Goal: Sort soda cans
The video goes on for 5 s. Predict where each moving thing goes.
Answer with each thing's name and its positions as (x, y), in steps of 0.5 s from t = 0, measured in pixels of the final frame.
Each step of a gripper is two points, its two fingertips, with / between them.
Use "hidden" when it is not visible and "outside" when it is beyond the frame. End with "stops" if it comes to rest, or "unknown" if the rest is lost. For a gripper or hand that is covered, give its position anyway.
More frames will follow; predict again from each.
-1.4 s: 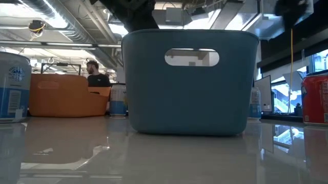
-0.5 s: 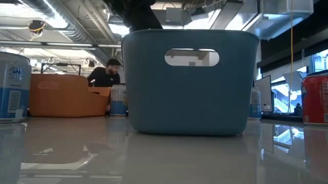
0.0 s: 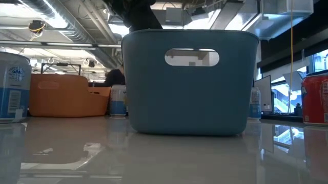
red soda can: hidden hidden hidden hidden hidden hidden (228, 17) (201, 18) (198, 26) (198, 40) (198, 54)
robot's left gripper: (159, 44)/(162, 32) (159, 44)/(162, 32) (159, 44)/(162, 32) (159, 44)/(162, 32) (159, 44)/(162, 32) (160, 44)/(164, 30) (171, 28)/(174, 19) (176, 34)/(176, 33) (179, 36)/(179, 36) (156, 23)/(156, 23) (151, 33)/(151, 32)
robot's right gripper: outside outside outside outside outside (303, 0)/(304, 19) (223, 5)/(227, 19) (201, 0)/(205, 15) (193, 4)/(198, 16) (194, 24)/(201, 29) (192, 47)/(201, 50)

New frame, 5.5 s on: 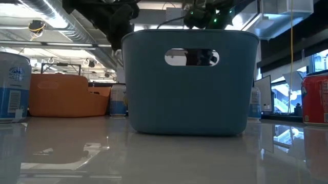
blue and white can: (253, 104) (253, 104) (253, 104) (253, 104) (253, 104) (253, 104) (253, 104) (251, 104) (250, 103) (250, 99) (250, 88)
robot's left gripper: (146, 54)/(146, 54) (151, 49)/(151, 49) stops
robot's right gripper: (188, 73)/(196, 74) (186, 88)/(195, 88) (184, 77)/(194, 77) (215, 55)/(223, 53) (244, 75)/(254, 70) (247, 85)/(260, 81) (248, 93)/(261, 90) (252, 98)/(262, 97) (250, 97)/(259, 96) (245, 96)/(259, 95) (249, 96)/(259, 95)

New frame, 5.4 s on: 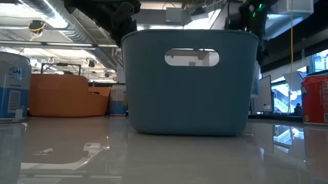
blue and white can: (250, 79) (223, 56) (198, 54) hidden hidden hidden hidden hidden hidden hidden hidden
robot's left gripper: (150, 50)/(150, 50) (150, 50)/(150, 50) (150, 50)/(150, 50) (150, 50)/(150, 50) (151, 49)/(151, 48) (146, 52)/(151, 50) (134, 45)/(141, 45) (138, 71)/(143, 70) (142, 81)/(147, 80) (139, 86)/(146, 85) (139, 91)/(145, 90)
robot's right gripper: (248, 68)/(257, 70) (224, 26)/(230, 36) (202, 34)/(204, 45) (197, 75)/(200, 78) (197, 80)/(200, 84) (199, 40)/(203, 48) (187, 55)/(192, 55) (184, 55)/(187, 56) stops

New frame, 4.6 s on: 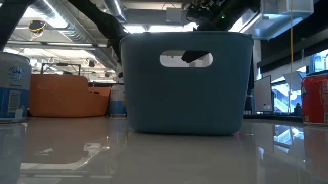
robot's left gripper: (139, 90)/(146, 89) (139, 91)/(145, 90) (140, 91)/(147, 89) (138, 91)/(145, 91) (139, 91)/(147, 90) (138, 91)/(147, 90) (138, 90)/(148, 89) (136, 94)/(147, 94) (136, 90)/(143, 90) (136, 44)/(142, 40) (150, 29)/(154, 18)
robot's right gripper: (184, 55)/(189, 58) (184, 55)/(188, 58) (184, 55)/(188, 58) (182, 54)/(188, 57) (182, 53)/(187, 57) (182, 54)/(188, 58) (183, 54)/(188, 58) (184, 55)/(189, 58) (191, 47)/(195, 50) (193, 28)/(195, 39) (203, 11)/(199, 33)

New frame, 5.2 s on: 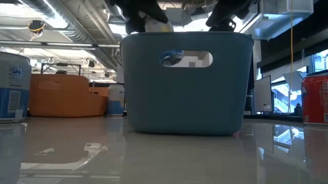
teal plastic bin: (187, 83) (187, 83) (165, 82) stops
blue and white can: (116, 101) (116, 101) hidden hidden hidden hidden hidden hidden hidden hidden (147, 9)
robot's left gripper: (160, 36)/(166, 23) (162, 74)/(169, 68) (161, 84)/(170, 79) (153, 56)/(161, 48) (116, 59)/(126, 63) (110, 84)/(121, 86) (116, 89)/(127, 89) (117, 95)/(125, 96) (127, 81)/(134, 81) (135, 33)/(137, 22) (148, 4)/outside
robot's right gripper: (209, 19)/(207, 37) (215, 12)/(208, 32) (214, 14)/(208, 34) (216, 21)/(211, 41) (212, 24)/(209, 41) (206, 20)/(204, 37) (206, 20)/(205, 37) (206, 20)/(205, 37) (205, 19)/(205, 38) (191, 16)/(194, 23) (164, 14)/(165, 16)

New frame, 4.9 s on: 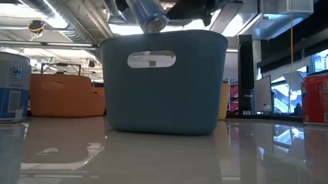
blue and white can: (146, 8) (151, 11) (156, 13) hidden hidden hidden hidden hidden hidden hidden hidden
robot's left gripper: (146, 8)/outside (154, 1)/outside (164, 16)/outside (193, 58)/(197, 47) (195, 76)/(201, 69) (195, 77)/(202, 69) (198, 73)/(207, 63) (178, 36)/(184, 21) (115, 41)/(117, 28) (52, 61)/(47, 58) (53, 60)/(49, 54)
robot's right gripper: (168, 11)/(168, 12) (161, 21)/(161, 22) (216, 30)/(216, 31) (220, 29)/(220, 29) stops

